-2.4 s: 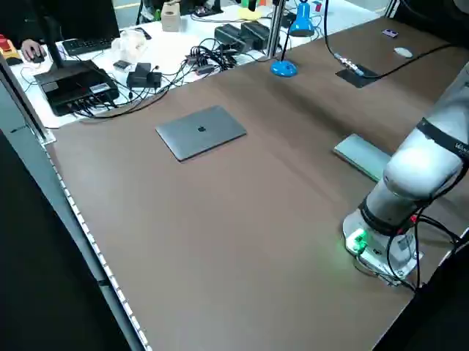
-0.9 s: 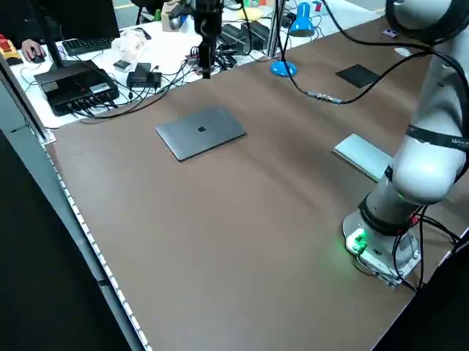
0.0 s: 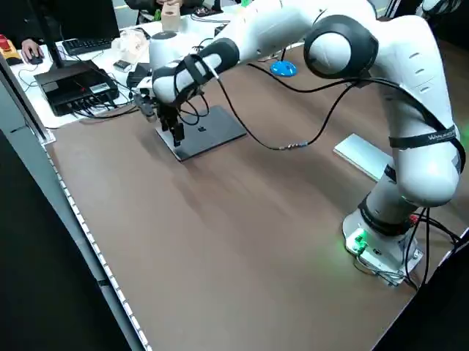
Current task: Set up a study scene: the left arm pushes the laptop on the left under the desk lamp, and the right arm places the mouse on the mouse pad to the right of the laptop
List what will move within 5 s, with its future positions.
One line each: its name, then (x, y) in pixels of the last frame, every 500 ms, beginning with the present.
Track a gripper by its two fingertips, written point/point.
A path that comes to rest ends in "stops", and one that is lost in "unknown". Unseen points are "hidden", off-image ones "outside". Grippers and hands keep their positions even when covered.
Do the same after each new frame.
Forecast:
gray closed laptop: (201, 132) (201, 132) (201, 132) (206, 129) (216, 125) (225, 121) (239, 115) (255, 110) (272, 104) (285, 100) (297, 95)
white computer mouse: hidden hidden (403, 52) hidden hidden hidden hidden hidden hidden hidden (357, 70)
left gripper: (176, 144)/(179, 146) (171, 151)/(174, 153) (166, 157)/(169, 160) (171, 156)/(174, 158) (183, 149)/(185, 150) (194, 141)/(197, 143) (210, 134)/(213, 136) (228, 127)/(231, 129) (245, 120)/(248, 121) (262, 115)/(265, 117) (277, 111)/(280, 112)
right gripper: outside outside (399, 56)/(406, 50) (393, 55)/(400, 50) (383, 54)/(390, 48) (373, 52)/(380, 47) (366, 56)/(373, 51) (360, 64)/(367, 59) (353, 72)/(361, 67) outside outside

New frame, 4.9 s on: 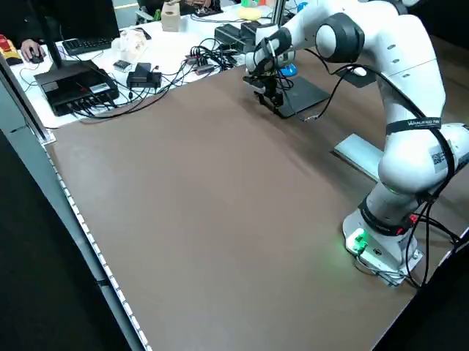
gray closed laptop: (296, 96) (306, 92) (312, 90) (318, 88) stops
left gripper: (276, 111)/(278, 113) (289, 106)/(291, 108) (296, 105)/(299, 107) (302, 105)/(305, 106) (301, 101)/(304, 103) (292, 96)/(295, 96) (275, 88)/(278, 88) (254, 79)/(257, 80) (239, 72)/(242, 73) outside outside

